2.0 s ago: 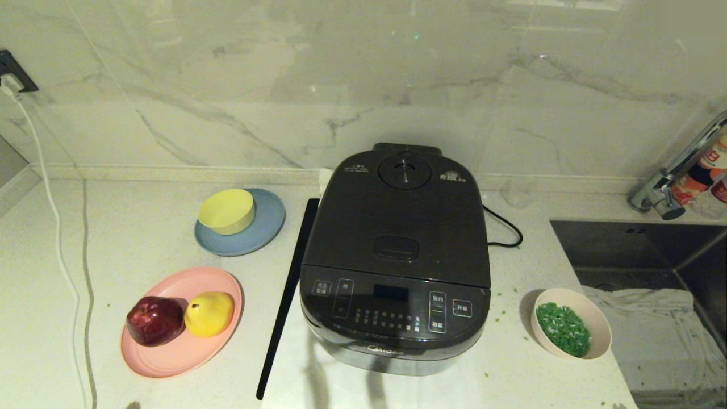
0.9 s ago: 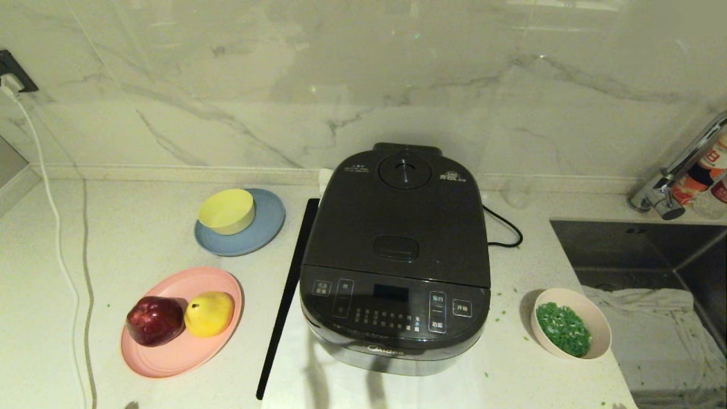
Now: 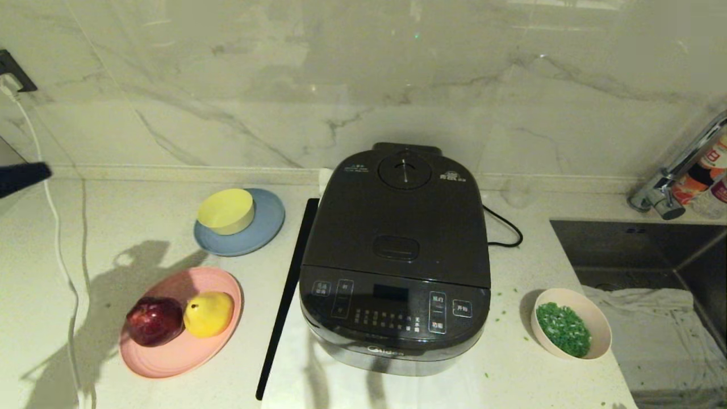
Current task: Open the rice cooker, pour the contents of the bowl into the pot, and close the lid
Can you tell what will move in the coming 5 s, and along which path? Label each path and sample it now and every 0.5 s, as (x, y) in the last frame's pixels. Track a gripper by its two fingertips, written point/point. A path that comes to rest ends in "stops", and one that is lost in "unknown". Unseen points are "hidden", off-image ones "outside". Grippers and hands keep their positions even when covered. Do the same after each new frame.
black rice cooker lid: (399, 216) (399, 216) (399, 216) (399, 216) (399, 216) (399, 216) (399, 216) (399, 216) (399, 216) (403, 203) (412, 136)
robot's left gripper: (54, 168)/(54, 168) (275, 144)/(276, 143) (369, 199)/(370, 199) (385, 238)/(386, 238) (378, 254)/(379, 254) (385, 255)/(385, 255) (394, 248)/(395, 248) (392, 253)/(393, 253) (387, 256)/(388, 256) (382, 216)/(383, 216) (335, 137)/(336, 137)

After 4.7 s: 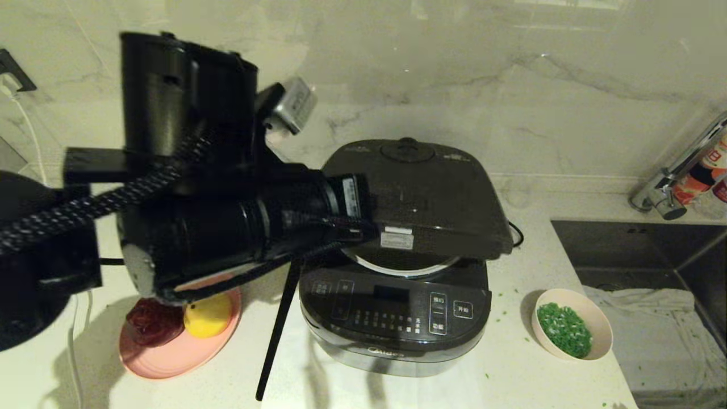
black rice cooker lid: (406, 198) (416, 105) (418, 90) (418, 89) (418, 89) (418, 89) (420, 75) (421, 68) stops
robot's left gripper: (374, 198)/(374, 198) (309, 89)/(310, 89) (223, 37)/(224, 36) (327, 181)/(328, 182) (375, 135)/(376, 135) (401, 100)/(402, 100) (419, 75)/(420, 75) (410, 62)/(411, 62) (406, 60)/(406, 60) (396, 59)/(397, 59) (338, 70)/(339, 70)

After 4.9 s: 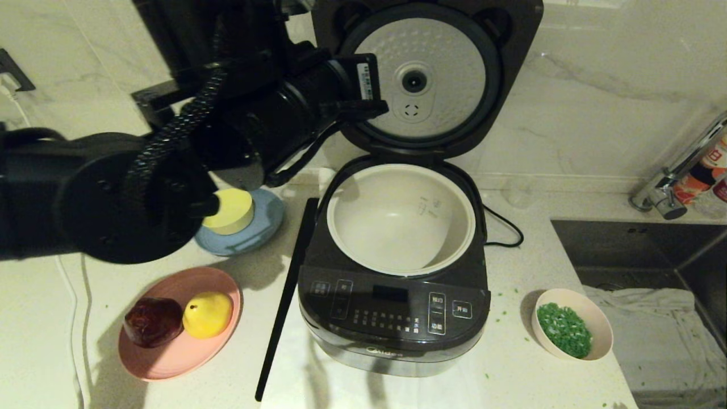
robot's left gripper: (362, 63)/(363, 63) (205, 83)/(206, 83) outside outside outside outside stops

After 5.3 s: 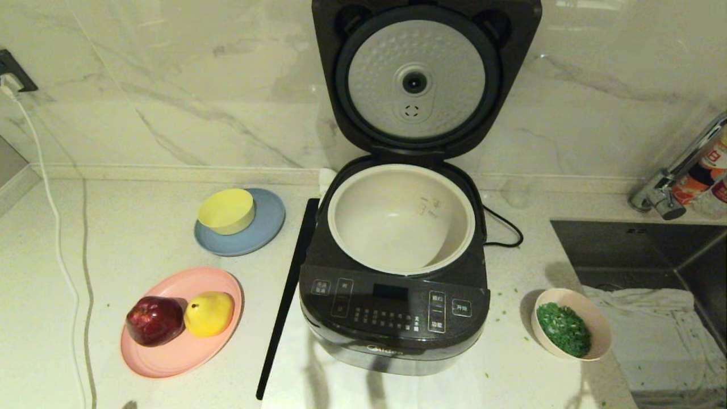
robot's right gripper: outside (714, 204)/(716, 204) (696, 186)/(698, 186) (681, 180)/(682, 180) (678, 180)/(680, 180) (668, 179)/(669, 179) (662, 176)/(663, 176) (658, 183)/(658, 183) (659, 187)/(660, 187) (661, 192)/(662, 192) (665, 195)/(666, 195)

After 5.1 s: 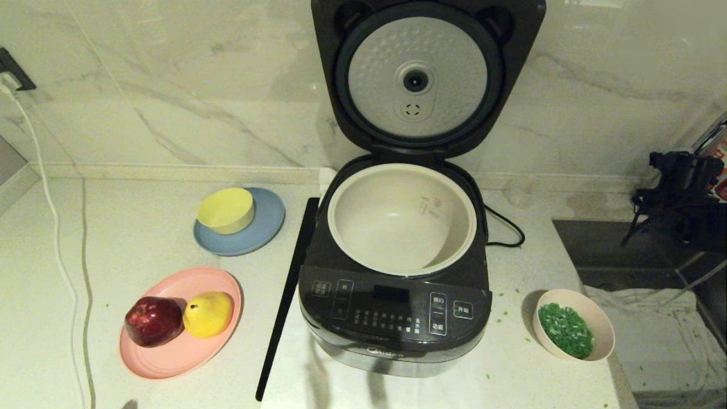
pink bowl of chopped greens: (571, 325) (571, 325) (571, 325) (571, 325) (571, 325) (572, 324) (574, 322) (575, 320) (578, 315) (582, 309) (585, 303)
robot's right gripper: (665, 196)/(666, 196) (649, 200)/(650, 200) (649, 245)/(650, 246) (637, 290)/(638, 290) (612, 303)/(629, 307) (584, 295)/(626, 307) (573, 293)/(623, 308) (566, 301)/(619, 319) (578, 311)/(605, 321) (592, 317)/(593, 318) (610, 310)/(611, 311)

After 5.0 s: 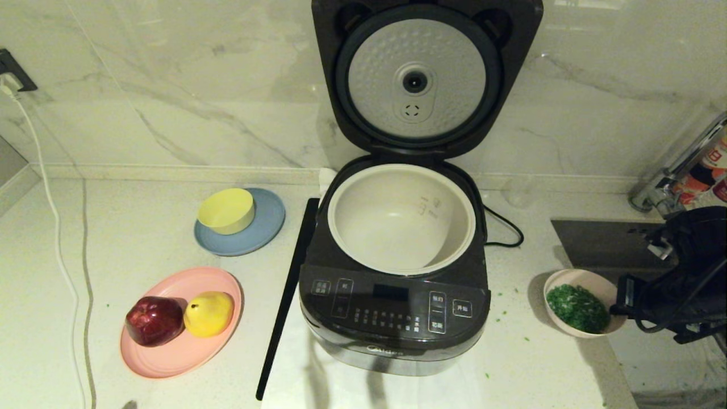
pink bowl of chopped greens: (585, 303) (615, 297) (655, 290) (684, 287) (711, 286) (726, 286) (726, 287) (713, 285) (683, 279) (647, 268) (625, 261)
robot's right gripper: (610, 310)/(611, 311) (639, 308)/(640, 309) (676, 305)/(677, 306) (710, 302)/(712, 304) outside outside outside outside (700, 299)/(701, 300) (669, 283)/(670, 284) (637, 269)/(639, 270)

